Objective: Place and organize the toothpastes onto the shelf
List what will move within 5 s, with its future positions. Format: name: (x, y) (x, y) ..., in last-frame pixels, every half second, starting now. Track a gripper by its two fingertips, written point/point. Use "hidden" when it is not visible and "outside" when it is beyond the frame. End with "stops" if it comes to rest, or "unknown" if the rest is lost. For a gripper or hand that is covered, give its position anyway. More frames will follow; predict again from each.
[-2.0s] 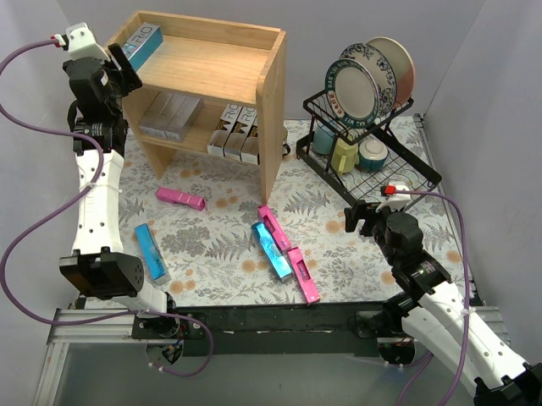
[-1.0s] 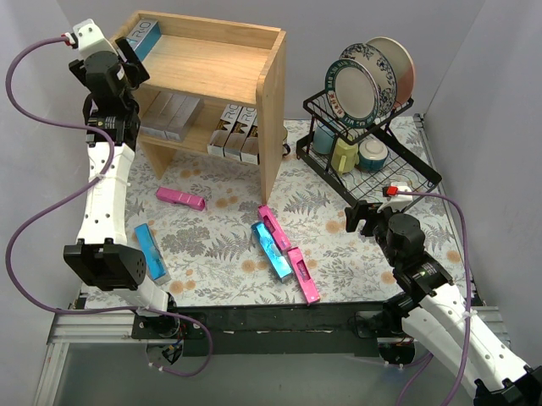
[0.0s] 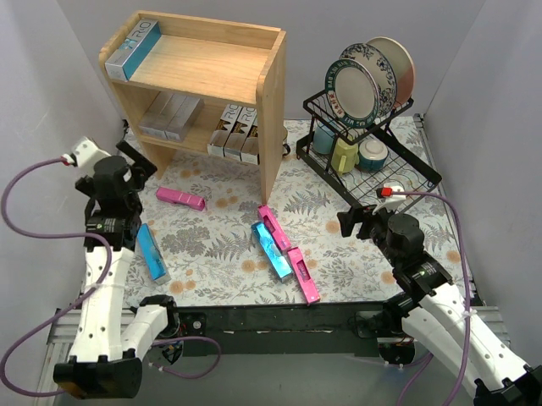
blue and silver toothpaste box: (152, 253) (152, 253) (158, 252) (176, 249) (193, 247) (199, 245) hidden hidden hidden (270, 212) (276, 207)
robot's left gripper: (113, 181)/(140, 157) (133, 238)/(154, 214) (146, 246)/(165, 224) (173, 242)/(190, 226) (189, 248)/(208, 230) (200, 264)/(218, 249) (204, 264)/(213, 256) (224, 239)/(233, 232) (255, 244)/(262, 241) (271, 238)/(276, 236) (280, 235)/(284, 233)
robot's right gripper: (339, 212)/(364, 208) (336, 214)/(361, 209) (337, 214)/(362, 209) (336, 214)/(361, 209) (336, 214)/(361, 210) (336, 214)/(361, 209) (336, 214)/(361, 209) (321, 221)/(341, 211) (295, 224)/(308, 214) (287, 207)/(293, 201) (285, 194)/(285, 191)

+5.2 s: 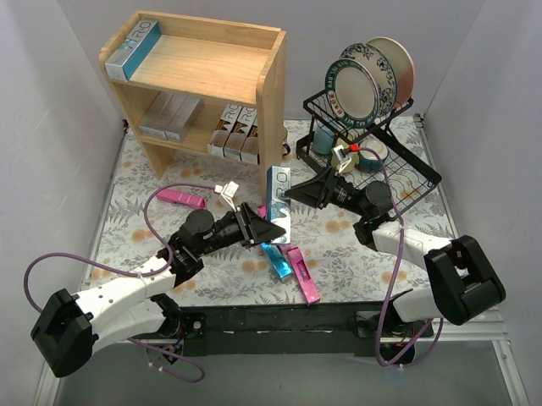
blue and silver toothpaste box: (279, 206) (285, 207) (288, 208) (290, 208) (294, 207) (298, 209) (302, 210) (302, 209) (303, 205) (300, 184) (282, 137)
robot's left gripper: (282, 233)/(286, 231) (288, 234)/(291, 234) (290, 235)/(294, 235) (276, 231)/(290, 232) (268, 225)/(293, 236) (272, 225)/(304, 238) (280, 221)/(308, 232) (288, 223)/(306, 230) (289, 221)/(304, 227) (286, 212)/(301, 218) (270, 168)/(288, 174)
robot's right gripper: (285, 191)/(284, 189) (283, 192)/(281, 191) (283, 190)/(281, 191) (284, 191)/(284, 193) (294, 190)/(298, 195) (301, 190)/(306, 195) (302, 191)/(306, 197) (302, 191)/(305, 196) (302, 187)/(308, 195) (322, 182)/(332, 181) (342, 188)/(364, 179)

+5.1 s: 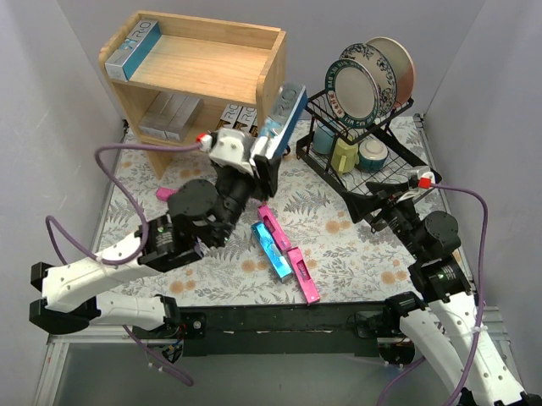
blue and silver toothpaste box: (279, 127) (215, 43) (178, 54) (161, 59) (157, 57) (152, 57) stops
robot's left gripper: (260, 149)/(279, 154) (200, 73)/(222, 74) (158, 70)/(176, 69) (141, 63)/(167, 61) (136, 62)/(153, 60) (128, 61)/(147, 59) (133, 55)/(150, 52) (134, 49)/(155, 45) (105, 38)/(137, 29) (120, 81)/(148, 67) (176, 199)/(202, 186)
robot's right gripper: (343, 190)/(366, 182) (345, 192)/(369, 184) (334, 197)/(358, 187) (335, 198)/(359, 187) (335, 198)/(360, 186) (335, 198)/(359, 186) (337, 197)/(361, 186) (338, 197)/(362, 186) (339, 198)/(364, 186) (341, 202)/(365, 190) (321, 222)/(340, 211)

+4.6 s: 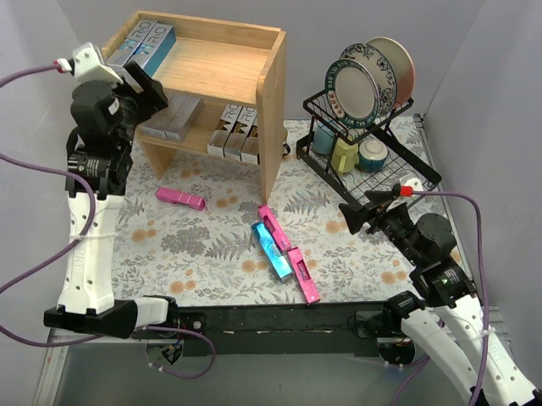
blue and silver toothpaste box: (272, 251) (272, 251) (272, 251) (272, 251) (272, 251) hidden (243, 241) (243, 240) (247, 240) (259, 238) (270, 235)
pink toothpaste box: (274, 228) (274, 228) (274, 228) (274, 228) (274, 228) (274, 228) (274, 228) (274, 228) (274, 228) (295, 224) (312, 221)
robot's left gripper: (130, 97)/(158, 82) (182, 210)/(206, 196) (233, 242)/(258, 228) (265, 252)/(296, 244) (261, 260)/(282, 257) (239, 256)/(255, 254) (228, 247)/(254, 245) (227, 267)/(249, 265) (237, 266)/(251, 265) (264, 252)/(278, 251) (265, 245)/(276, 244)
robot's right gripper: (339, 203)/(364, 192) (319, 225)/(336, 214) (309, 241)/(326, 234) (320, 237)/(341, 231) (325, 233)/(346, 228) (324, 233)/(345, 228) (323, 231)/(344, 227) (321, 234)/(341, 230) (317, 233)/(336, 228) (307, 224)/(321, 219) (311, 222)/(324, 217)

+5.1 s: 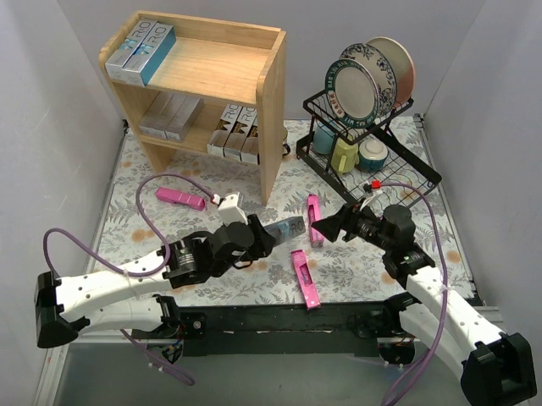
blue and silver toothpaste box: (273, 234) (263, 165) (237, 74) (206, 36) (188, 47) (169, 58) (166, 62) (166, 62) (167, 60) (169, 56) (171, 54)
robot's left gripper: (263, 240)/(274, 238) (261, 187)/(272, 186) (249, 97)/(262, 93) (187, 58)/(195, 47) (159, 72)/(163, 59) (160, 80)/(164, 60) (155, 93)/(164, 61) (132, 92)/(154, 63) (140, 86)/(162, 68) (149, 78)/(170, 60) (132, 78)/(161, 61)
robot's right gripper: (313, 222)/(327, 217) (325, 216)/(344, 211) (328, 214)/(348, 209) stops

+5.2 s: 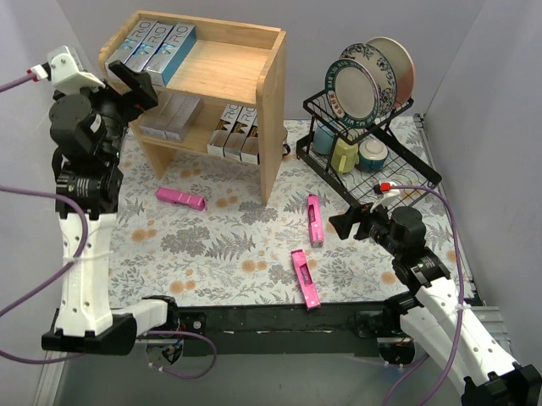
pink toothpaste box: (180, 199) (180, 199) (180, 199) (180, 199) (180, 199) (180, 199) (180, 199) (180, 199) (180, 199) (192, 212) (222, 229)
robot's left gripper: (111, 89)/(147, 72) (121, 117)/(154, 100) (138, 83)/(164, 60) (140, 73)/(166, 50) (132, 64)/(160, 42) (120, 136)/(149, 115) (151, 199)/(180, 187) (135, 186)/(161, 171) (151, 198)/(170, 184) (166, 211)/(176, 200) (207, 234)/(225, 218)

